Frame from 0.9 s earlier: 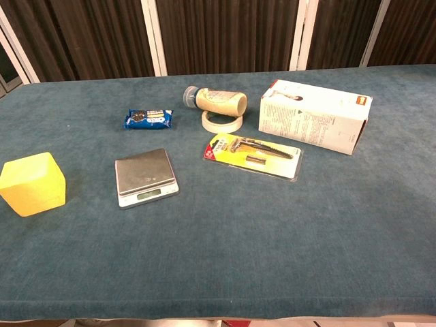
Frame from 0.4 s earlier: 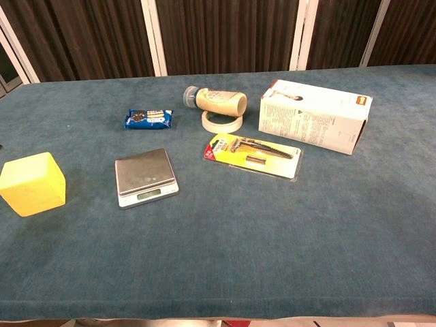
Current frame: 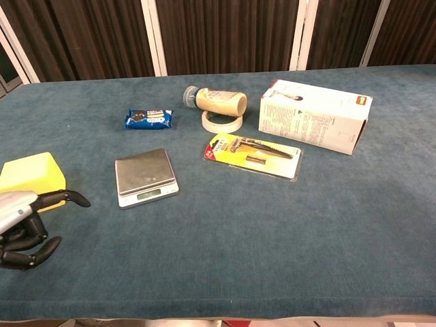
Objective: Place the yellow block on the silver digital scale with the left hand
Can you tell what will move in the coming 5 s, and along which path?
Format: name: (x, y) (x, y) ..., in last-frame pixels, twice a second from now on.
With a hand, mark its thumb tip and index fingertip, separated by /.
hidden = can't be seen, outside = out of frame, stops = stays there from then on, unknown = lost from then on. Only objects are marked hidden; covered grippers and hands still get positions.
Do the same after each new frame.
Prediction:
yellow block: (33, 184) (33, 184) (33, 184) (33, 184) (33, 184) (33, 184) (33, 184) (33, 184) (33, 184) (33, 185) (56, 156)
left robot hand: (59, 238)/(89, 205) (92, 227)/(119, 198) (100, 226)/(126, 201) (101, 229)/(127, 203) (102, 229)/(128, 203) (101, 224)/(129, 194) (98, 199)/(126, 154) outside (16, 183)/(33, 122) (32, 187)/(47, 147) (66, 159)/(77, 133)

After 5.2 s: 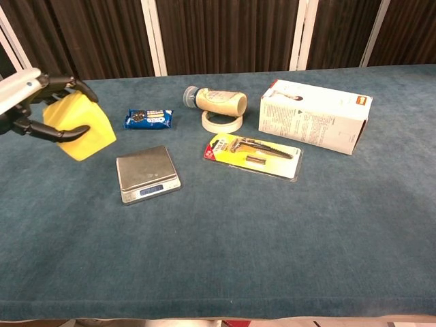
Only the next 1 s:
yellow block: (79, 125) (129, 140) (134, 152)
left robot hand: (89, 127)/(97, 101) (141, 145)/(150, 122) (144, 157)/(153, 134)

